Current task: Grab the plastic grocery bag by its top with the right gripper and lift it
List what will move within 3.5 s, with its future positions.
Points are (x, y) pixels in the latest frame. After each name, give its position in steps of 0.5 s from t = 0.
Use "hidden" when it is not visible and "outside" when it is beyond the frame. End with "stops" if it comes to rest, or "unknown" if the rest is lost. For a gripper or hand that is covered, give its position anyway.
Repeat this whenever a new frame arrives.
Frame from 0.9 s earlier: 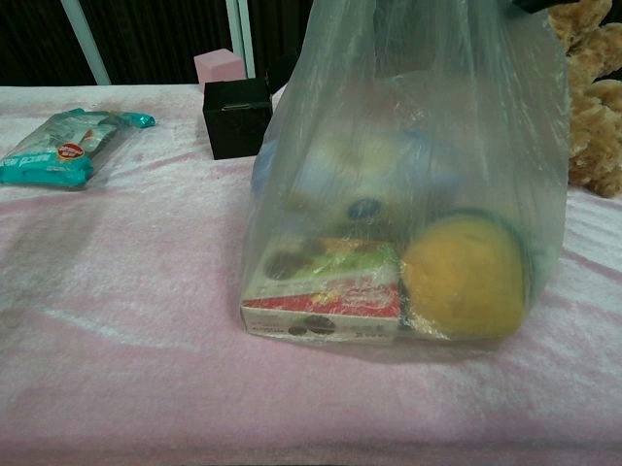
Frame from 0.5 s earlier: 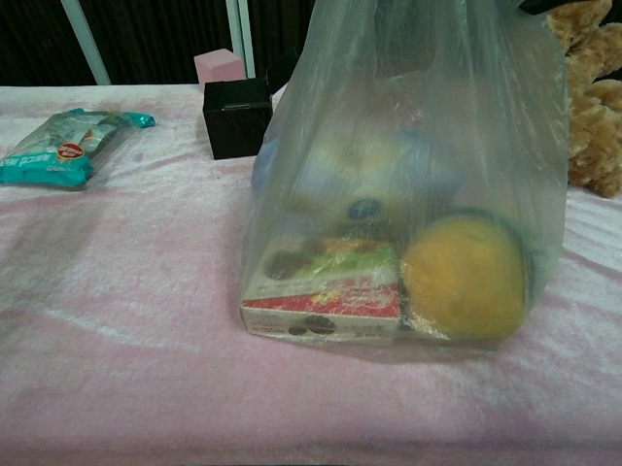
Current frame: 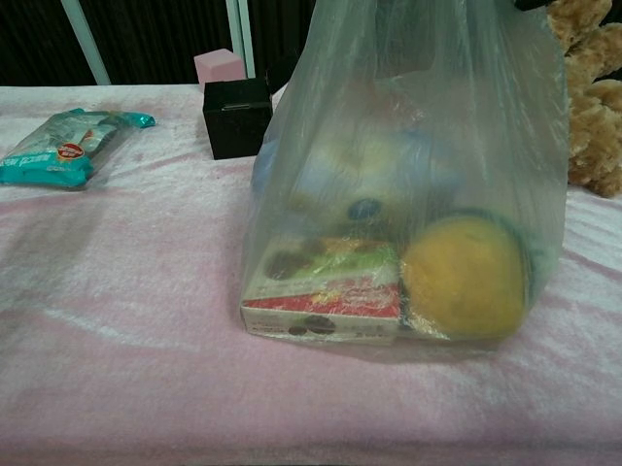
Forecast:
translucent plastic grocery bag: (410, 181) (410, 181) (410, 181) (407, 179) (402, 173) (413, 174) (406, 175) (371, 131)

